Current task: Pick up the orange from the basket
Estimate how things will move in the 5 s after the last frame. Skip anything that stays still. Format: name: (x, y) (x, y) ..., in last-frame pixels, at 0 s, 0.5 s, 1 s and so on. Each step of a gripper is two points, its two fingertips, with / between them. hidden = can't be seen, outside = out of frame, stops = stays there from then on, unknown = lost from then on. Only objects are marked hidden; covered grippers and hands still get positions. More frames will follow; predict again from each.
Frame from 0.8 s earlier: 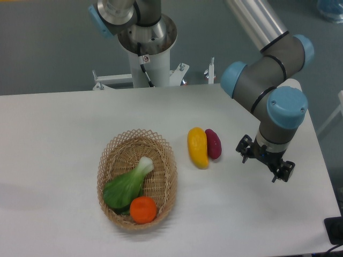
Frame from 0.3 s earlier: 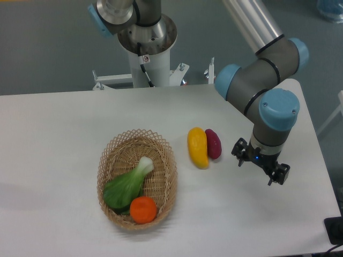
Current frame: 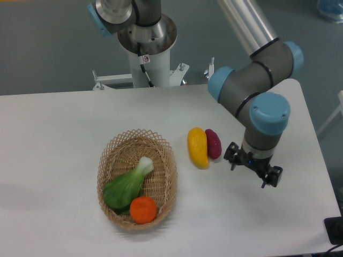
orange: (143, 210) (143, 210) (143, 210) (143, 210) (143, 209) (142, 208) (149, 205) (181, 196) (214, 187) (246, 173) (253, 169)
gripper: (264, 184)/(236, 168) (237, 197)/(205, 187) (197, 208)/(165, 200) (166, 209)/(134, 204) (163, 209)/(132, 206) (153, 213)/(136, 212) (148, 203)/(133, 202) (182, 199)/(166, 198) (219, 191)/(202, 188) (256, 176)/(238, 171) (261, 174)/(245, 166)

